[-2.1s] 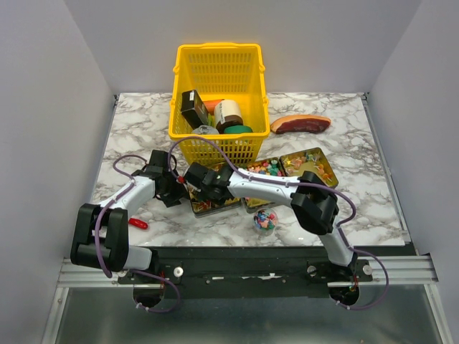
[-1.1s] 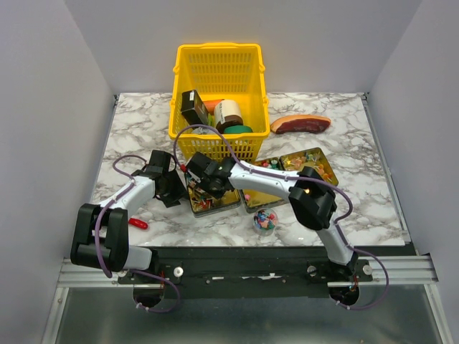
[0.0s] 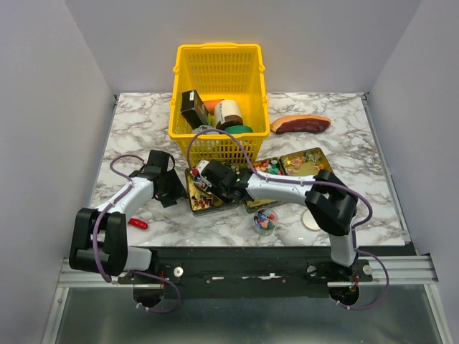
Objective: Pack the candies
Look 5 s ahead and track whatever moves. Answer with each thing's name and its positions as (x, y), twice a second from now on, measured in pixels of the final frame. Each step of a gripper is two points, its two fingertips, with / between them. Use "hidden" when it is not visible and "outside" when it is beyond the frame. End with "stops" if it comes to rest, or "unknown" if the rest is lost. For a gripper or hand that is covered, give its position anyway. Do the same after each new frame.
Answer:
metal scoop: (203, 184) (207, 178) (217, 171) (248, 184) (271, 198) (275, 214) (278, 222) (280, 229) stops
robot's left gripper: (177, 203)/(187, 196) (175, 201)/(186, 194) (174, 196)/(185, 189) (173, 197)/(187, 188) (173, 196)/(187, 187) (161, 191)/(178, 181) (155, 192)/(174, 179) stops
robot's right gripper: (224, 195)/(225, 194) (225, 188)/(226, 187) (235, 185)/(236, 184) (266, 200)/(267, 199) (287, 220)/(288, 219) (292, 232)/(293, 232) (291, 238)/(292, 237) (295, 246)/(296, 245) (296, 249)/(297, 248) stops

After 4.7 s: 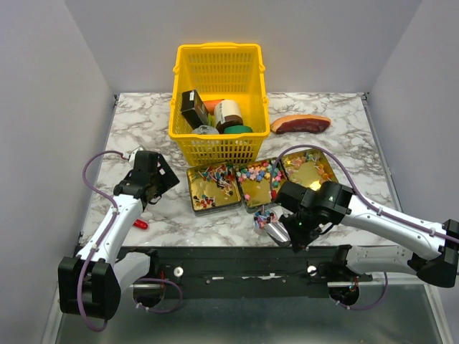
metal scoop: (280, 234) (281, 231) (277, 222) (272, 214) (274, 224) (286, 201) (330, 147) (348, 152) (348, 158) stops
robot's left gripper: (155, 192)/(174, 180) (155, 192)/(174, 180) (155, 192)/(174, 180) (155, 192)/(174, 180) (155, 193)/(174, 180) (155, 193)/(175, 181) (155, 193)/(175, 181) (158, 194)/(177, 182) (158, 192)/(178, 180) (157, 192)/(177, 180) (165, 189)/(184, 179)
robot's right gripper: (296, 250)/(297, 250) (297, 248)/(298, 247) (299, 235)/(300, 234) (287, 227)/(288, 227) (291, 240)/(292, 239) (297, 224)/(298, 223) (328, 165)/(329, 165) (346, 155)/(347, 155) (346, 160)/(350, 162) (345, 158)/(351, 160) (325, 172)/(330, 174)

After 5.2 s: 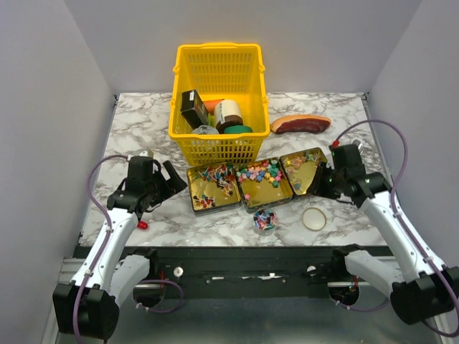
round gold lid: (313, 219) (313, 219) (313, 218) (311, 216) (308, 214) (291, 197) (275, 196) (271, 209) (267, 220) (270, 229) (268, 219)
robot's left gripper: (167, 195)/(186, 184) (170, 203)/(188, 192) (170, 197)/(188, 187) (170, 193)/(188, 183) (171, 191)/(188, 182) (186, 184)/(200, 179) (225, 174)/(233, 189) (262, 192)/(259, 218) (271, 210)/(266, 227) (267, 227)/(267, 227) (266, 217)/(266, 217)
robot's right gripper: (308, 191)/(315, 193) (292, 212)/(313, 218) (295, 213)/(310, 219) (297, 212)/(305, 214) (301, 214)/(301, 214) (291, 187)/(291, 187) (275, 206)/(275, 206) (275, 223)/(275, 223) (276, 229)/(276, 229) (277, 233)/(275, 228) (276, 207)/(286, 201)

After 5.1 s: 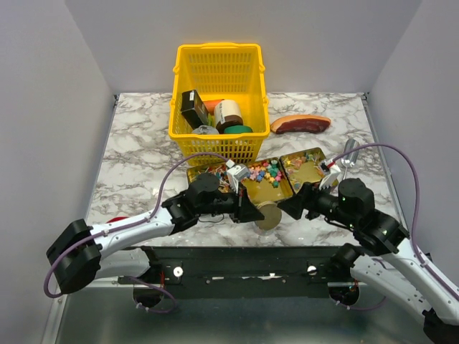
round gold lid: (268, 216) (263, 216) (263, 217) (264, 217) (262, 218) (256, 223) (254, 223) (251, 222) stops
clear candy jar: (265, 221) (264, 220) (263, 220) (264, 220) (262, 221) (256, 225) (254, 225) (251, 224) stops
robot's left gripper: (264, 216)/(264, 216) (260, 217)/(260, 217) (257, 219)/(260, 219) (256, 220)/(264, 221) (255, 221)/(266, 223) (249, 221)/(263, 224) (245, 219)/(260, 222) (241, 221)/(256, 223) (239, 219)/(254, 222) stops
robot's right gripper: (278, 203)/(291, 200) (280, 212)/(295, 212) (278, 215)/(292, 215) (276, 214)/(290, 215) (275, 215)/(288, 215) (272, 215)/(285, 215) (271, 216)/(283, 216) (269, 218)/(281, 217) (267, 219)/(278, 218) (267, 219)/(277, 218) (265, 220)/(273, 219)

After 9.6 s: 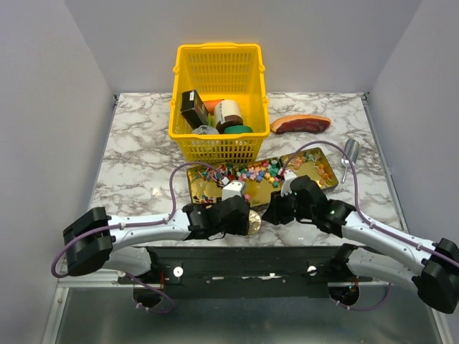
round gold lid: (250, 222) (255, 219) (260, 218) (265, 218) (265, 218) (265, 218) (266, 218) (267, 216) stops
clear candy jar: (250, 224) (255, 222) (260, 221) (265, 221) (265, 221) (265, 221) (266, 221) (267, 219) stops
robot's left gripper: (234, 223)/(249, 226) (244, 218)/(258, 222) (254, 214)/(269, 218) (242, 192)/(265, 198) (230, 219)/(249, 231) (240, 227)/(258, 242) (254, 226)/(272, 241) (257, 215)/(276, 228) stops
robot's right gripper: (262, 217)/(267, 215) (263, 220)/(267, 218) (280, 212)/(286, 212) (292, 192)/(316, 192) (288, 196)/(310, 194) (284, 203)/(304, 201) (280, 220)/(294, 219) (276, 221)/(287, 221) (276, 217)/(288, 218) (278, 212)/(281, 212) (278, 212)/(279, 212)

